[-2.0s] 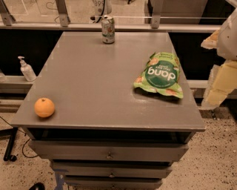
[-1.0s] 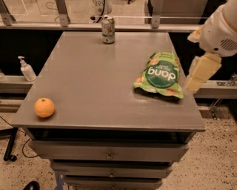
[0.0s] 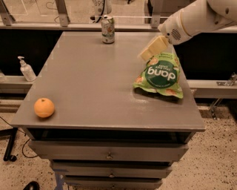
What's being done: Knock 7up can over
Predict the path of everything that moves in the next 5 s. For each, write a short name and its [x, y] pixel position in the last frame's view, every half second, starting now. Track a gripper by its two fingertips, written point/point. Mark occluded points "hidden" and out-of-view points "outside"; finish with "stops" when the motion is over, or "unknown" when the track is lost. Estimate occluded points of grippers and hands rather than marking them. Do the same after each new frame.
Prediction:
white and green 7up can: [108, 30] [108, 30] [108, 30] [108, 30] [108, 30] [108, 30] [108, 30] [107, 30] [105, 30] [108, 30] [113, 27]
robot gripper with yellow fingers: [139, 58]/[158, 28] [136, 58]/[158, 29] [125, 55]/[151, 35] [118, 43]/[142, 29] [110, 33]/[132, 24] [102, 27]/[122, 19] [95, 26]/[112, 17] [93, 25]/[105, 18] [95, 24]/[100, 19] [98, 23]/[103, 17] [102, 21]/[107, 14]

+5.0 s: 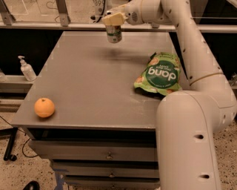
white and green 7up can: [113, 27] [113, 34] [113, 42] [112, 48] [111, 55] [111, 61] [112, 66] [112, 67] [111, 68] [101, 63] [101, 63]
robot gripper with yellow fingers: [102, 21]/[107, 14] [102, 32]/[104, 23] [104, 45]/[101, 34] [107, 55]/[98, 44] [107, 64]/[96, 51] [107, 72]/[94, 59] [108, 79]/[94, 67] [108, 81]/[94, 68] [108, 83]/[93, 69] [122, 86]/[86, 58] [121, 84]/[89, 54]

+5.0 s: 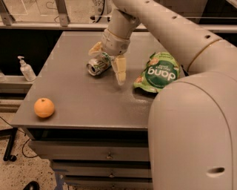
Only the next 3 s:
robot gripper with yellow fingers: [121, 84]/[89, 54] [121, 79]/[99, 45] [123, 72]/[115, 41] [127, 64]/[133, 39] [136, 53]/[152, 35] [145, 41]/[167, 25] [152, 33]/[179, 13]

